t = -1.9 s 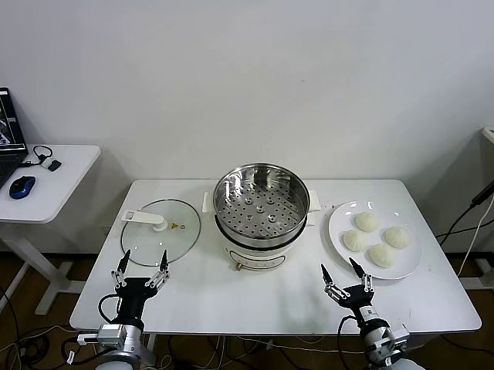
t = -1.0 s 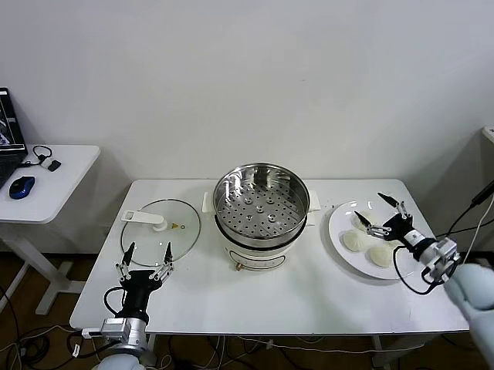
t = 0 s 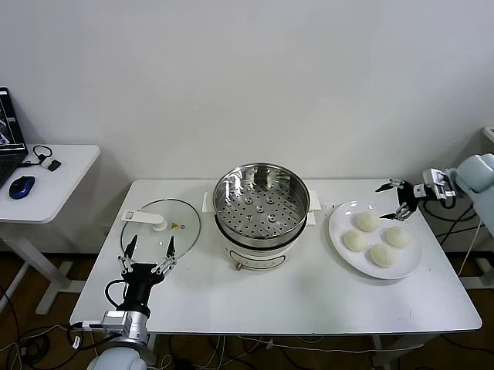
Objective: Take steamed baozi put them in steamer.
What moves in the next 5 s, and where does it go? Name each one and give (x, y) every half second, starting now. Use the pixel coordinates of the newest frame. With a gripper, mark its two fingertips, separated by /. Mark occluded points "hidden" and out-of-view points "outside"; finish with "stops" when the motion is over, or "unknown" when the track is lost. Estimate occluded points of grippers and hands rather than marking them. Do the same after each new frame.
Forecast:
white baozi: (367, 222) (367, 222) (367, 222) (367, 222) (367, 222) (366, 220) (367, 211) (335, 191) (303, 170) (276, 165) (263, 178)
robot's left gripper: (136, 233)/(171, 233) (143, 233)/(178, 235) (141, 235)/(176, 237) (142, 236)/(177, 238) (143, 237)/(178, 239) (143, 238)/(177, 240) (141, 240)/(175, 242) (140, 239)/(176, 240) (138, 239)/(174, 240) (136, 239)/(172, 241) (134, 242)/(170, 244)
robot's right gripper: (372, 196)/(377, 221) (370, 203)/(378, 227) (363, 211)/(372, 234) (362, 213)/(370, 236) (360, 215)/(367, 236) (361, 215)/(367, 233) (360, 202)/(368, 220) (341, 168)/(354, 187) (292, 151)/(310, 167) (257, 171)/(277, 181) (251, 181)/(271, 188)

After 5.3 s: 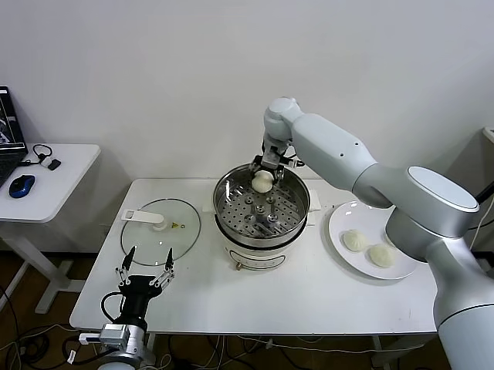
white baozi: (355, 240) (355, 240) (355, 240) (355, 240) (355, 240) (355, 240) (355, 240) (355, 240) (355, 240) (354, 239) (354, 215)
robot's right gripper: (251, 185)/(271, 193) (251, 190)/(272, 198) (251, 184)/(276, 193) (282, 159)/(306, 176) (347, 175)/(362, 199) (362, 211)/(374, 235) (353, 225)/(363, 248) (346, 229)/(356, 252) (346, 232)/(355, 255) (348, 235)/(355, 253) (349, 216)/(356, 233)

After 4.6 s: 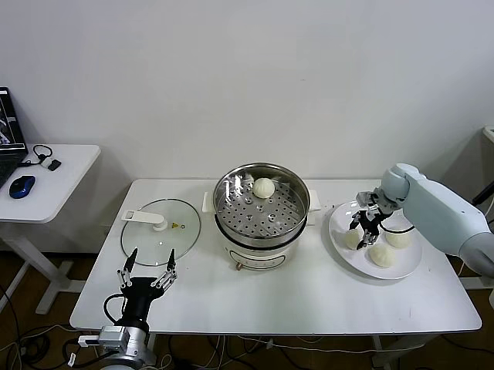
white baozi: (354, 239) (353, 209) (345, 174) (300, 159) (258, 176) (241, 193) (238, 201) (237, 205) stops
robot's right gripper: (348, 234)/(355, 251) (348, 207)/(356, 224) (334, 166)/(342, 185) (289, 153)/(296, 172) (245, 175)/(251, 193) (233, 192)/(238, 209) (231, 199)/(237, 216) (230, 201)/(237, 220) (234, 193)/(242, 215) (273, 170)/(285, 193) (343, 185)/(356, 209)

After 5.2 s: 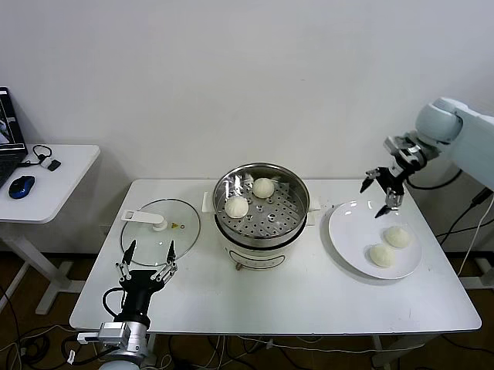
white baozi: (382, 255) (382, 255) (382, 255) (382, 255) (382, 255) (380, 250) (377, 232) (352, 200) (308, 179) (276, 191) (264, 213)
robot's left gripper: (134, 238)/(171, 238) (133, 241)/(170, 241) (132, 246)/(169, 245) (133, 245)/(169, 244) (134, 246)/(170, 245) (133, 247)/(170, 245) (132, 248)/(169, 246) (132, 247)/(168, 246) (129, 246)/(165, 245) stops
robot's right gripper: (361, 199)/(374, 224) (381, 233)/(396, 258) (380, 245)/(395, 270) (373, 247)/(388, 271) (371, 247)/(385, 271) (373, 250)/(384, 269) (371, 237)/(386, 256) (336, 198)/(358, 211) (291, 177)/(316, 186) (256, 198)/(281, 204) (251, 221)/(275, 225)

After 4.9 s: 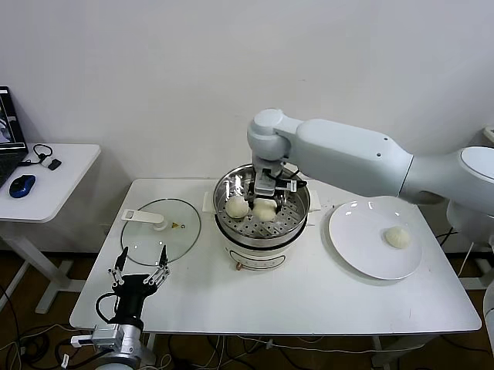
white baozi: (264, 210) (262, 224) stops
robot's left gripper: (126, 244)/(163, 242) (126, 245)/(163, 243) (127, 245)/(163, 243) (128, 245)/(164, 243) (129, 245)/(166, 242) (131, 241)/(167, 239) (137, 237)/(174, 236) stops
robot's right gripper: (252, 217)/(276, 221) (249, 232)/(273, 235) (252, 234)/(275, 237) (248, 231)/(278, 235) (252, 216)/(282, 222) (280, 182)/(306, 199) (353, 181)/(369, 206) (398, 202)/(410, 228) (405, 218)/(417, 242) (396, 225)/(408, 249) (392, 228)/(404, 251)

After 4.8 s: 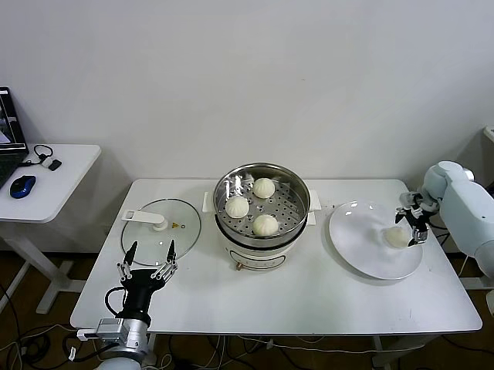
white baozi: (398, 237) (398, 236) (398, 235) (387, 225) (359, 200) (330, 176) (310, 175) (294, 190) (287, 198) (284, 202) (283, 206)
robot's right gripper: (393, 227)/(405, 250) (391, 229)/(403, 252) (392, 232)/(402, 251) (390, 225)/(399, 244) (367, 199)/(376, 218) (330, 167)/(337, 186) (296, 167)/(303, 185) (286, 186)/(293, 203) (281, 195)/(288, 211) (279, 199)/(287, 215) (276, 195)/(285, 216)

